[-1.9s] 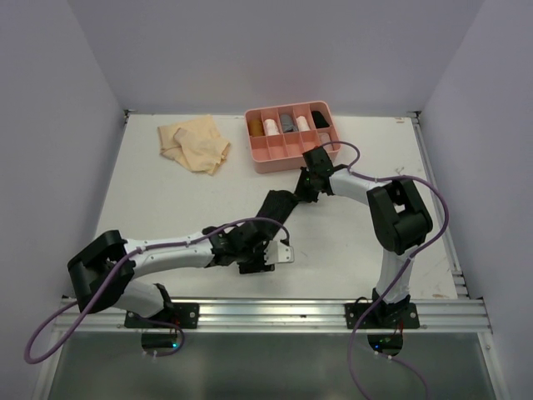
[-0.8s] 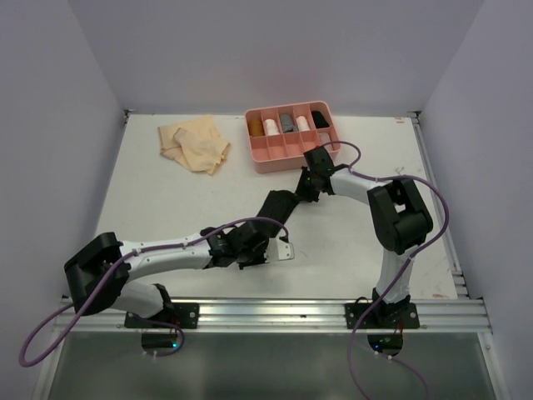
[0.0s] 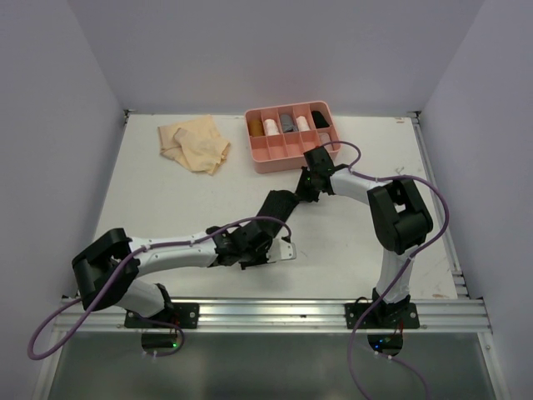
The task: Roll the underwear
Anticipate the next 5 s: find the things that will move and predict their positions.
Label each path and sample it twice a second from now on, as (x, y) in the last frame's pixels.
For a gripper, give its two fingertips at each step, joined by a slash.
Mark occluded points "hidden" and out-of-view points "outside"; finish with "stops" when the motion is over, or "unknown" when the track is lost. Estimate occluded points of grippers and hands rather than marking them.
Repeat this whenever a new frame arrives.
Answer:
robot's left gripper: (257, 253)/(257, 259) (258, 256)/(258, 256) (253, 263)/(253, 263) (256, 257)/(256, 268) (253, 227)/(257, 257) (245, 215)/(256, 243) (243, 216)/(255, 243) (246, 221)/(255, 250) (252, 230)/(258, 259) (257, 233)/(262, 262) (255, 235)/(260, 264)
robot's right gripper: (294, 199)/(295, 199) (294, 199)/(295, 199) (295, 199)/(296, 199) (295, 199)/(297, 200) (296, 191)/(301, 193) (296, 204)/(304, 207) (291, 213)/(301, 216) (293, 215)/(293, 215) stops

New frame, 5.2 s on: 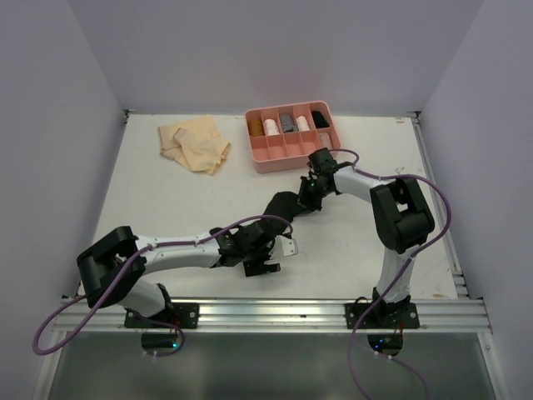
robot's left gripper: (255, 236)/(260, 264) (255, 237)/(260, 265) (254, 239)/(258, 268) (257, 237)/(261, 267) (240, 198)/(247, 210) (255, 238)/(258, 246) (258, 250)/(261, 258) (259, 253)/(259, 253) (269, 258)/(269, 258) (277, 260)/(277, 260) (274, 262)/(274, 262)
robot's right gripper: (293, 214)/(293, 214) (293, 207)/(293, 207) (297, 208)/(297, 209) (296, 210)/(296, 210) (293, 186)/(301, 188) (296, 209)/(296, 209) (291, 239)/(291, 239) (281, 243)/(281, 243) (277, 250)/(277, 250) (287, 239)/(287, 239) (279, 242)/(279, 242)

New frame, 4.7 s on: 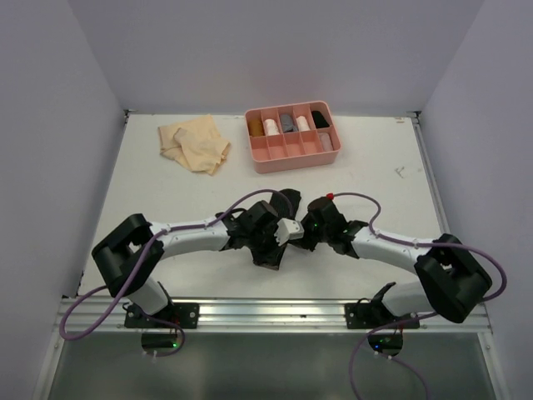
robot's left gripper: (275, 262)/(275, 262) (274, 262)/(274, 262) (274, 262)/(274, 262) (267, 241)/(271, 252) (264, 221)/(264, 221) (282, 212)/(282, 212) (284, 214)/(284, 214) (268, 175)/(277, 184) (251, 244)/(249, 266) (260, 259)/(253, 277) (261, 264)/(260, 268)
robot's right gripper: (284, 238)/(284, 238) (275, 238)/(275, 238) (271, 236)/(271, 236) (271, 242)/(271, 242) (267, 236)/(267, 236) (264, 245)/(266, 247) (264, 250)/(265, 251) (268, 230)/(271, 231) (267, 258)/(269, 259) (264, 258)/(265, 259) (263, 255)/(265, 258)

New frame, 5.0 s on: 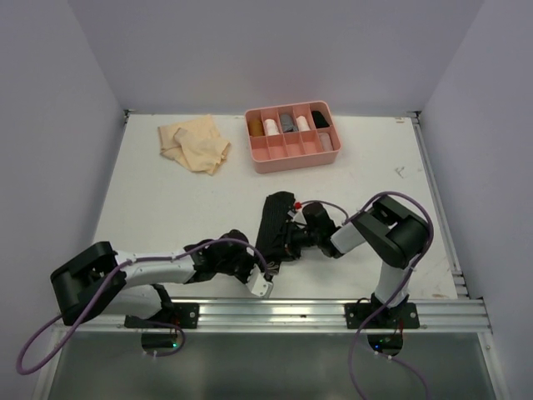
black underwear: (274, 232) (275, 233) (276, 231) (273, 230) (271, 230) (271, 230) (268, 229) (260, 230) stops
robot's left gripper: (262, 264)/(261, 267) (260, 271)/(260, 272) (265, 258)/(264, 259) (264, 259)/(264, 259) (264, 260)/(264, 260) (263, 260)/(263, 260) (246, 227)/(249, 233) (213, 209)/(215, 221) (240, 253)/(236, 267) (246, 247)/(243, 261) (247, 252)/(247, 253)
robot's right gripper: (263, 254)/(266, 257) (285, 209)/(295, 211) (305, 232)/(313, 228) (274, 263)/(282, 248) (261, 265)/(266, 247) (266, 266)/(268, 258) (260, 262)/(261, 259) (249, 257)/(250, 256) (248, 255)/(249, 255) (247, 256)/(247, 255) (250, 250)/(255, 248)

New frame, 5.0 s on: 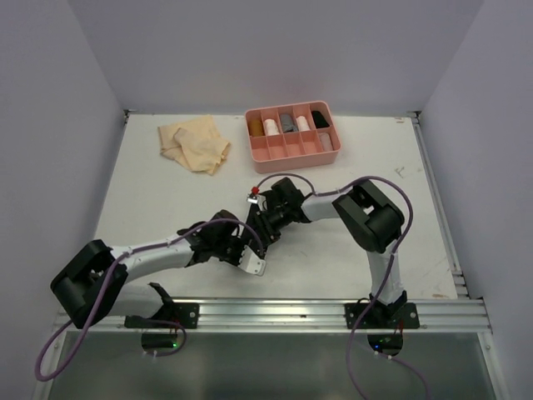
black underwear: (260, 228) (264, 225) (260, 233) (253, 241) (251, 242) (248, 242) (246, 241) (246, 239) (246, 237) (248, 236) (251, 235)
robot's left gripper: (247, 252)/(247, 253) (251, 253)/(251, 253) (254, 260)/(254, 261) (248, 270)/(248, 270) (248, 270)/(248, 270) (245, 243)/(245, 245) (202, 196)/(204, 201) (221, 251)/(219, 263) (234, 256)/(231, 269) (243, 258)/(243, 258) (248, 252)/(248, 252)
robot's right gripper: (249, 251)/(253, 250) (281, 198)/(288, 196) (274, 239)/(284, 225) (256, 271)/(261, 253) (252, 275)/(253, 267) (247, 267)/(248, 265) (241, 264)/(242, 263) (240, 262)/(241, 262) (240, 260)/(241, 261) (248, 244)/(254, 246) (280, 211)/(287, 208)

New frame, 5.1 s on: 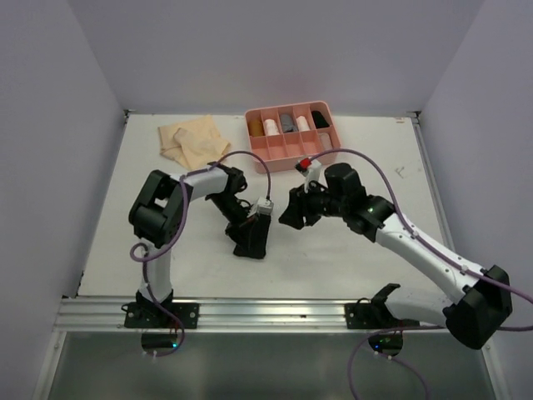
black underwear: (252, 235) (250, 242) (248, 244) (245, 244) (239, 242) (239, 240) (240, 238) (245, 234) (244, 235) (242, 239) (238, 245)
robot's left gripper: (249, 251)/(249, 251) (246, 259)/(246, 259) (244, 260)/(244, 260) (244, 238)/(244, 240) (200, 195)/(202, 204) (223, 243)/(219, 258) (234, 252)/(232, 256) (241, 250)/(241, 250) (245, 241)/(245, 242) (239, 254)/(239, 254) (238, 255)/(238, 256)
robot's right gripper: (279, 220)/(288, 213) (253, 261)/(259, 247) (248, 269)/(252, 254) (245, 263)/(245, 262) (241, 256)/(241, 256) (239, 253)/(240, 253) (240, 251)/(241, 251) (254, 221)/(265, 219) (267, 226)/(275, 216) (247, 260)/(252, 241) (241, 262)/(242, 254)

